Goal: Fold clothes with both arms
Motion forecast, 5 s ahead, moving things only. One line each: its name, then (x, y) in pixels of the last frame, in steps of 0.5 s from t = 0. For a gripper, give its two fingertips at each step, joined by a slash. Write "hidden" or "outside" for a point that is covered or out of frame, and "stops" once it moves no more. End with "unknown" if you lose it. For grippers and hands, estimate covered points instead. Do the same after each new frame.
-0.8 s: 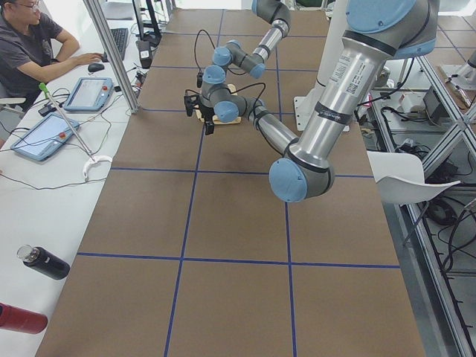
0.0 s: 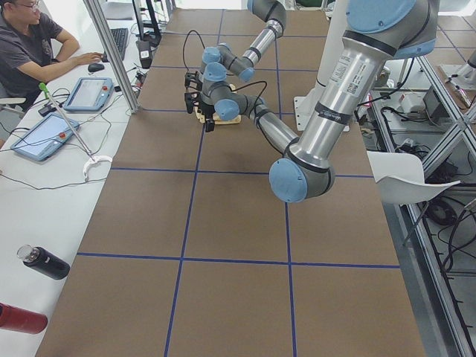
robot's left gripper: (207, 131)/(204, 116) (207, 131)/(204, 115) (207, 131)/(204, 115) (207, 131)/(204, 115) (207, 131)/(204, 115) (207, 131)/(204, 115) (205, 130)/(202, 114) (203, 128)/(202, 111) (190, 146)/(193, 128) (164, 183)/(175, 165) (153, 237)/(168, 216)
robot's right gripper: (200, 112)/(200, 102) (196, 111)/(196, 101) (204, 107)/(204, 97) (201, 112)/(201, 101) (197, 114)/(197, 103) (193, 114)/(192, 103) (192, 115)/(191, 105) (187, 102)/(187, 91) (189, 69)/(189, 59) (199, 35)/(196, 27) (211, 14)/(208, 8)

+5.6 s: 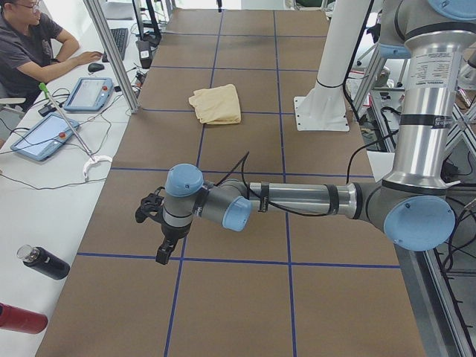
robot's left gripper: (165, 261)/(179, 237) (168, 259)/(181, 235) (178, 256)/(188, 231) (184, 256)/(192, 231) (193, 265)/(200, 239) (199, 268)/(205, 242) stops
robot's right gripper: (221, 13)/(219, 6) (223, 12)/(222, 5) (227, 12)/(226, 5) (230, 12)/(229, 6) (232, 13)/(231, 6) (238, 15)/(239, 8) (240, 10)/(241, 4) (238, 5)/outside stops

